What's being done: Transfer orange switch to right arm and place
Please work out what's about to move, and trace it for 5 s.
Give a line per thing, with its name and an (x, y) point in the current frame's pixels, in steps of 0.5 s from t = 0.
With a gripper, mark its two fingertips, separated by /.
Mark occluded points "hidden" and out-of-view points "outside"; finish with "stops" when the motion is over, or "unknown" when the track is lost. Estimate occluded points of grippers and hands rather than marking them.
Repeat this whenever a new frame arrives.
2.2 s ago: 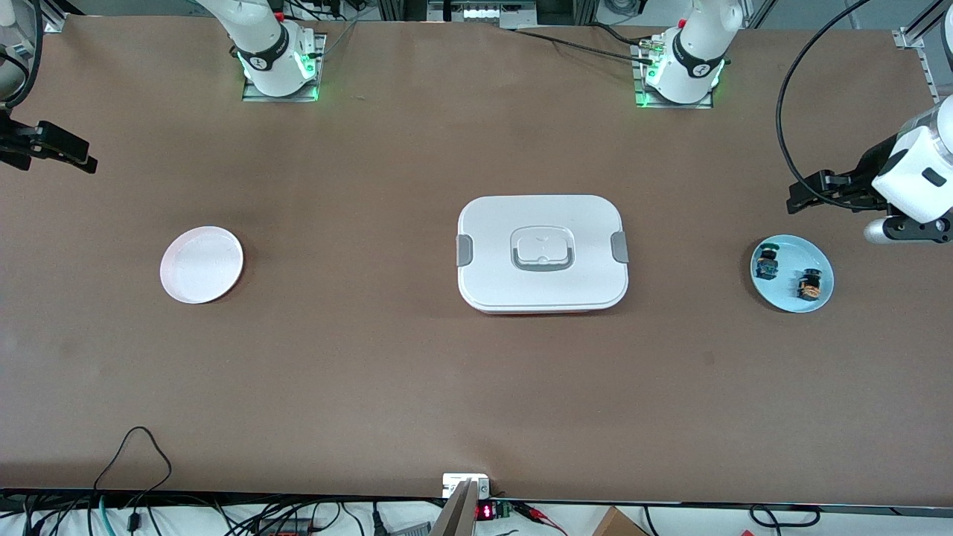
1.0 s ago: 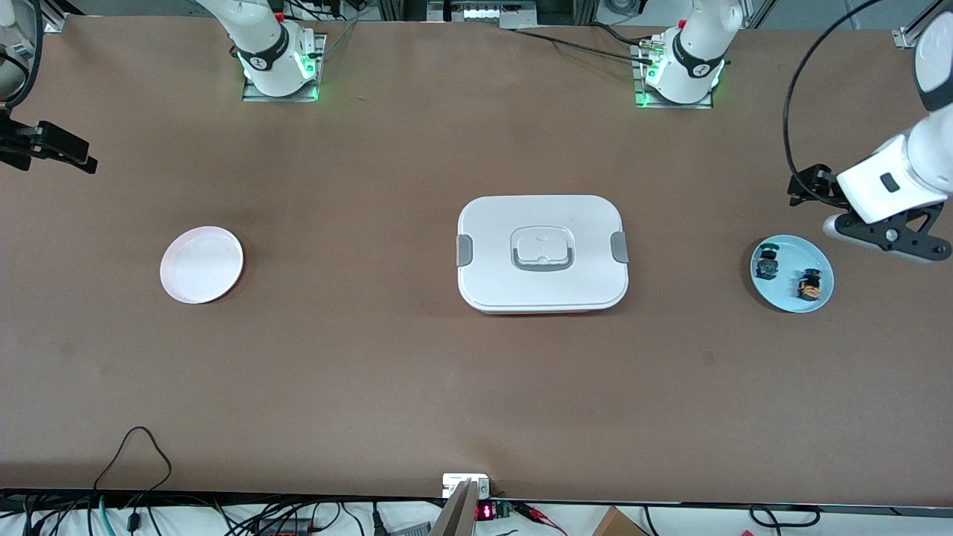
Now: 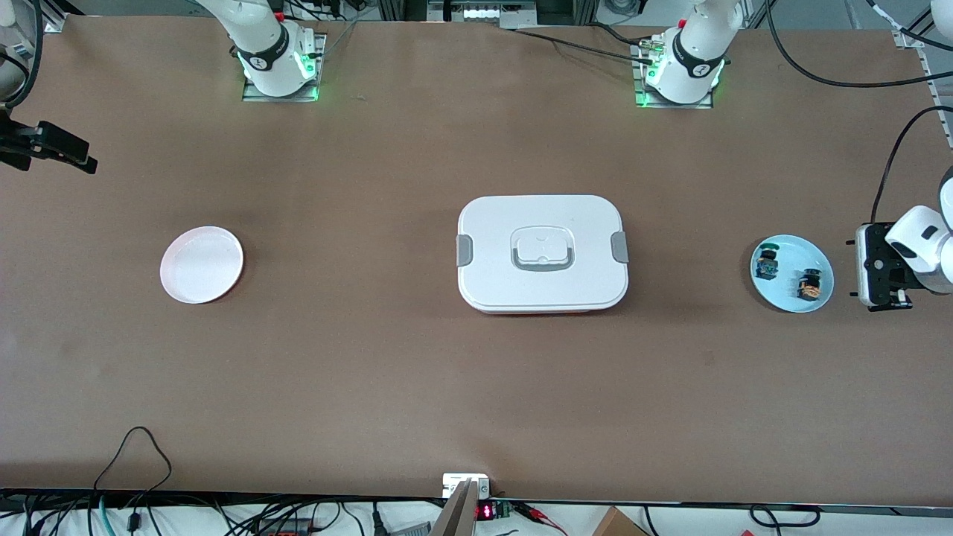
robot's left gripper: (851, 246)/(854, 292) (841, 251)/(837, 292) (829, 251)/(823, 288) (807, 258)/(801, 293) (808, 259)/(802, 295) (813, 266)/(807, 302) (806, 263)/(813, 301) (801, 263)/(811, 301) (800, 264)/(809, 302) stops

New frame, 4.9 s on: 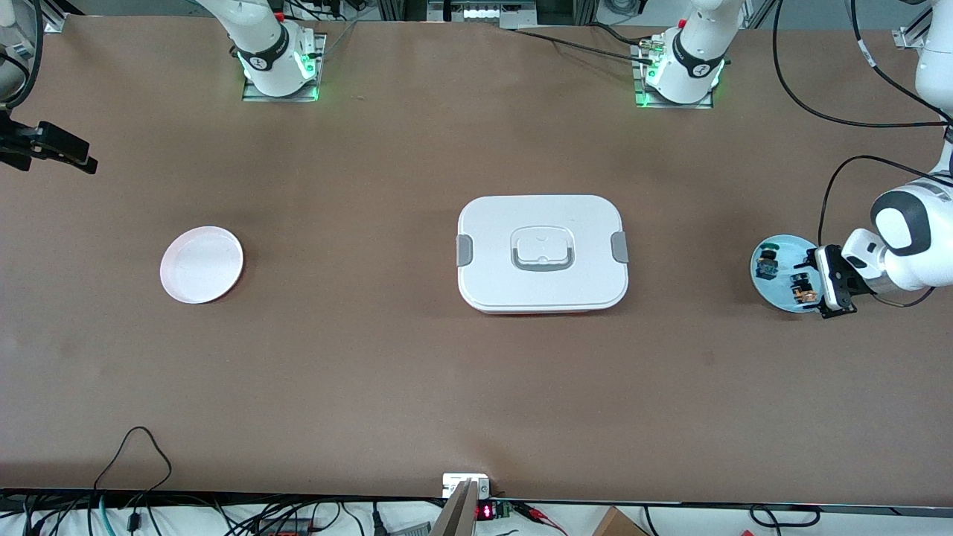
orange and black switch: (803, 287) (804, 287) (804, 288) (765, 279) (652, 263) (477, 216) (372, 185) (321, 169) (312, 165) (301, 156) (301, 156)
robot's left gripper: (797, 270)/(806, 306) (797, 276)/(803, 304) (799, 278)/(804, 307) (779, 267)/(779, 299) (649, 243)/(639, 279) (481, 193)/(467, 233) (361, 170)/(356, 215) (315, 144)/(313, 192) (301, 141)/(302, 188) (294, 134)/(296, 182) (295, 134)/(296, 182)
robot's right gripper: (31, 165)/(91, 168) (31, 165)/(91, 168) (32, 165)/(92, 168) (31, 166)/(91, 169) (36, 179)/(95, 182) (37, 177)/(96, 180) (54, 173)/(106, 174) (105, 181)/(136, 170) (179, 184)/(179, 170) (232, 182)/(208, 177) (271, 174)/(248, 169)

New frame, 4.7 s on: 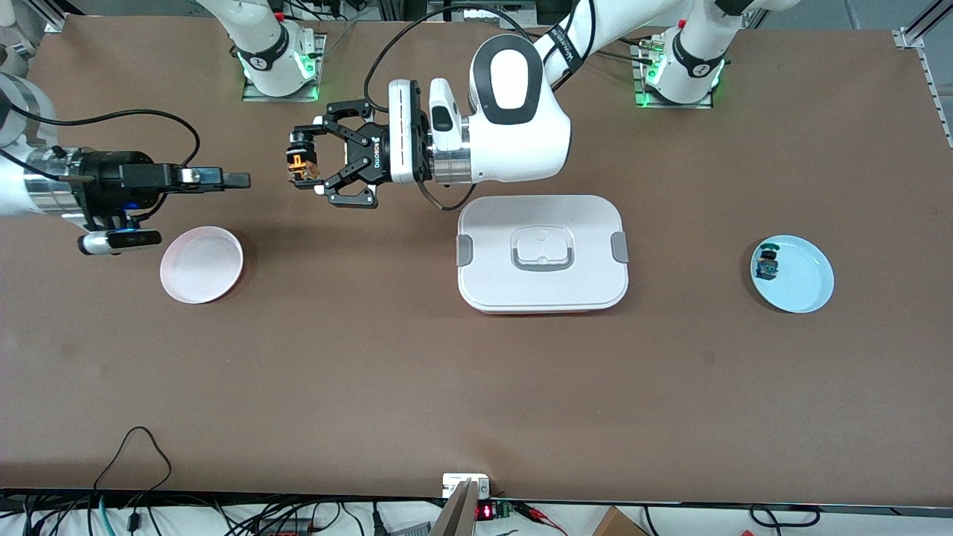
robot's left gripper: (295, 134)/(296, 182) (294, 134)/(295, 182) (295, 134)/(296, 182) (295, 135)/(296, 182) (295, 135)/(296, 183) (294, 134)/(295, 182) (294, 133)/(294, 180) (291, 128)/(291, 176) (291, 126)/(291, 176) (298, 123)/(300, 188) (414, 232)/(420, 303)
robot's right gripper: (248, 180)/(223, 176) (281, 176)/(256, 172) (295, 175)/(270, 173) (302, 169)/(278, 166) (311, 165)/(290, 161) (312, 160)/(302, 157) (311, 159)/(302, 156) (308, 154)/(298, 151) stops

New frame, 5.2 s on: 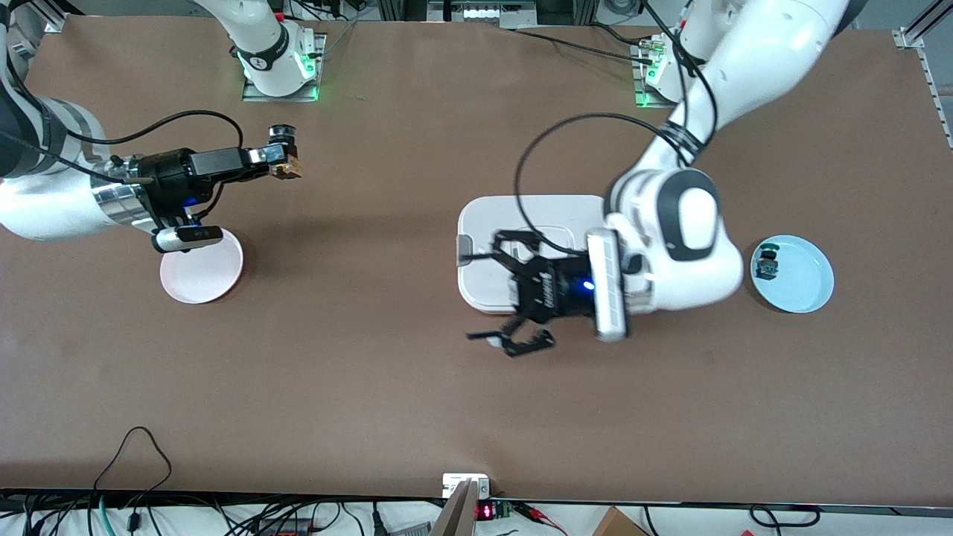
orange and black switch: (284, 152) (256, 161) (228, 170) (196, 196) (183, 227) (188, 243) (194, 253) (196, 259) stops
robot's left gripper: (461, 262)/(468, 334) (590, 305)/(586, 366) (699, 326)/(703, 378) (796, 329)/(810, 378) (903, 324)/(942, 375) (951, 283)/outside (884, 218)/outside (834, 190)/(903, 192) (808, 213)/(867, 210) stops
robot's right gripper: (293, 154)/(283, 151) (272, 156)/(269, 151) (241, 164)/(247, 156) (178, 200)/(191, 189) (176, 233)/(188, 220) (175, 251)/(185, 236) (182, 258)/(190, 243) (185, 268)/(191, 253) (193, 268)/(198, 253) (187, 277)/(198, 247) (148, 278)/(176, 243)

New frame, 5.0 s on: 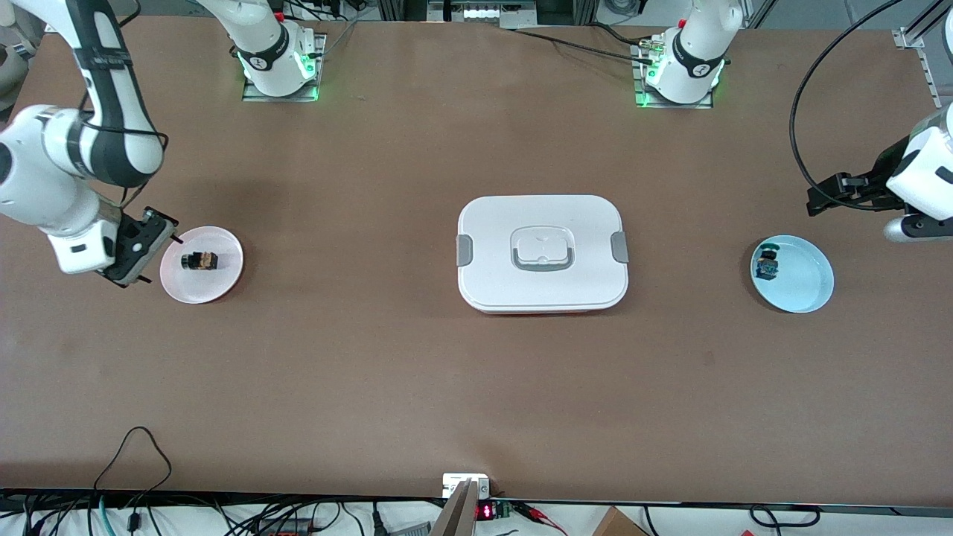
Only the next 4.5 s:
robot's right gripper: (147, 278)/(176, 242) (120, 271)/(164, 244) (122, 239)/(171, 229) (85, 195)/(138, 192) (30, 183)/(87, 185) (55, 189)/(111, 192) (61, 185)/(117, 189) (49, 166)/(106, 170) (42, 164)/(100, 168) (50, 164)/(108, 166)

